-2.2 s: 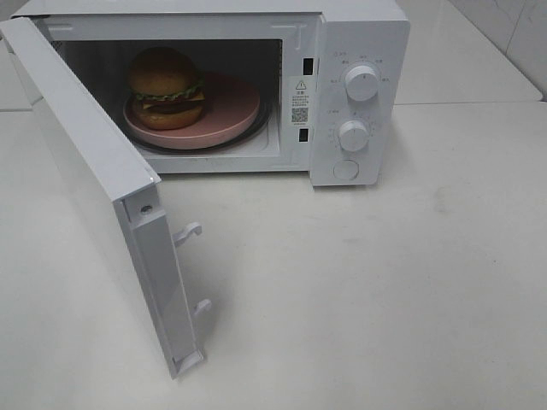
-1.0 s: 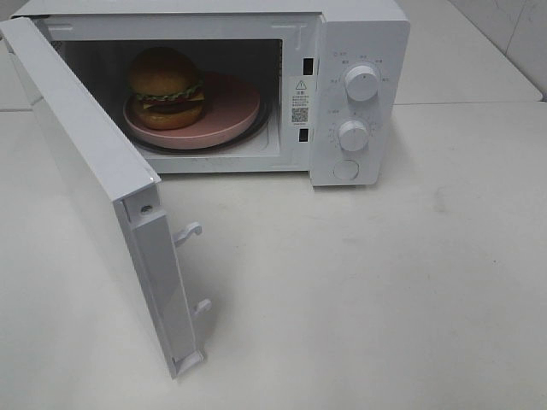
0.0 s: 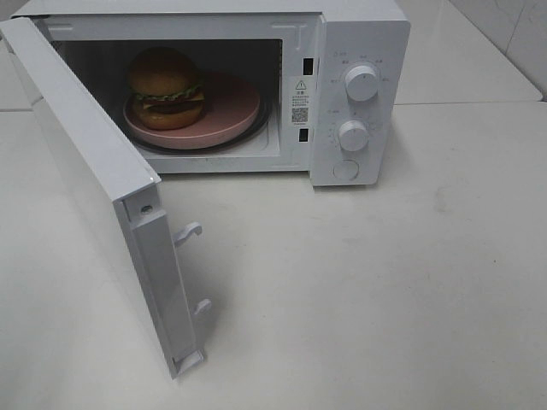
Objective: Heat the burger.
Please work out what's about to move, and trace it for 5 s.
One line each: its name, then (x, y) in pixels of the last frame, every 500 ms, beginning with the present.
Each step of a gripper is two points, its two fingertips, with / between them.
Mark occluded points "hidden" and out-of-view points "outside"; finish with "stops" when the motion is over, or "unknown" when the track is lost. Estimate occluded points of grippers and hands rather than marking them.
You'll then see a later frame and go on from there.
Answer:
white microwave door: (101, 184) (101, 184) (101, 184) (104, 182) (110, 180) (116, 178) (147, 145) (175, 110) (174, 106) stops
left gripper: outside outside outside outside outside (56, 130)/(52, 125) (116, 119)/(111, 115) (194, 103)/(188, 100) (242, 88)/(236, 86) (274, 79)/(267, 78) (301, 135)/(288, 134)

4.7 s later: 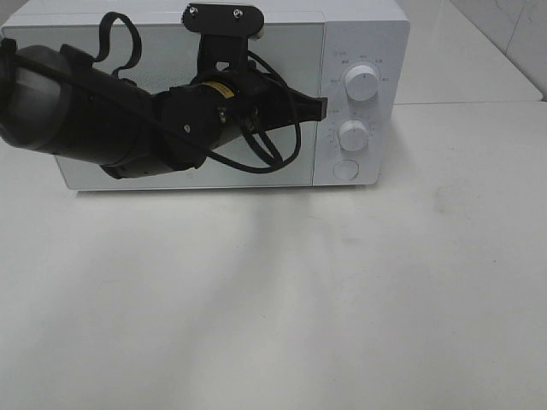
left gripper: (277, 79)/(270, 78) (318, 173)/(301, 172) (282, 216)/(225, 210) (165, 199)/(81, 201) outside outside outside outside outside outside outside

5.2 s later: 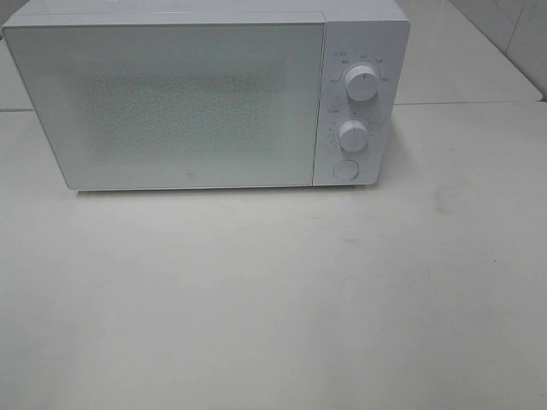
right gripper: outside outside outside outside (494, 43)/(545, 44) (465, 52)/(538, 54) (425, 65)/(499, 68) (377, 134)/(450, 137) (366, 161)/(431, 161) (350, 151)/(407, 151) (336, 136)/(387, 135)

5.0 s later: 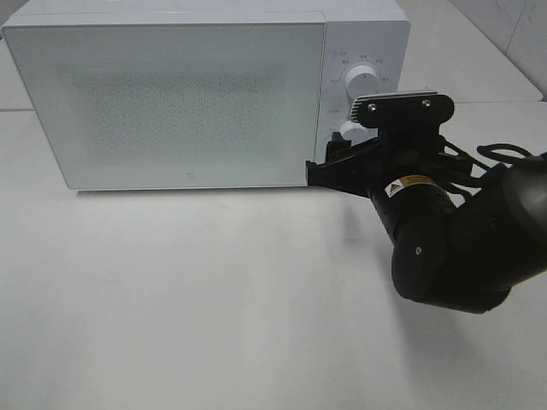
right gripper: (336, 136)/(387, 135) (331, 133)/(380, 132) (329, 131)/(374, 131) (334, 131)/(370, 133) (338, 131)/(366, 136) (341, 126)/(364, 142) (346, 123)/(360, 147) (349, 121)/(356, 149) (353, 120)/(352, 149) (356, 121)/(347, 148) (359, 122)/(344, 147)

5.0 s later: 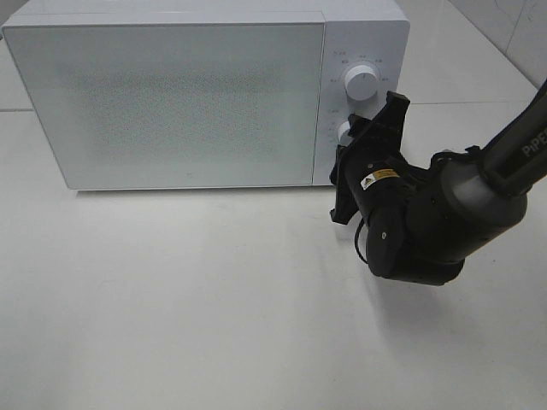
right gripper: (359, 122)/(344, 147) (360, 122)/(343, 147) (357, 120)/(341, 152) (358, 110)/(344, 159) (354, 126)/(354, 182) (343, 148)/(354, 182) (337, 204)/(355, 213) (332, 269)/(356, 254) (432, 269)/(454, 253) (504, 275)/(534, 273) outside

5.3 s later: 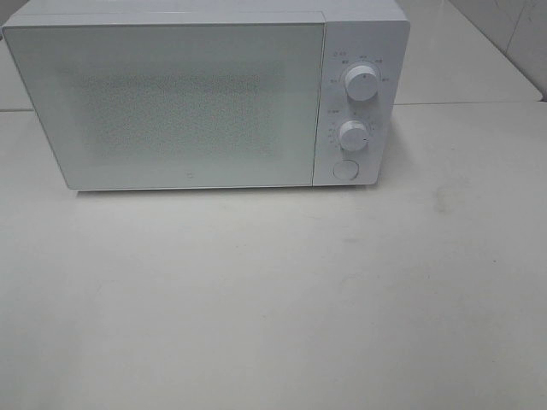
right gripper: outside outside outside outside outside outside (473, 61)/(527, 62) (425, 107)/(484, 107) (377, 154)/(442, 152) (364, 163)/(430, 169) (361, 166)/(426, 175)

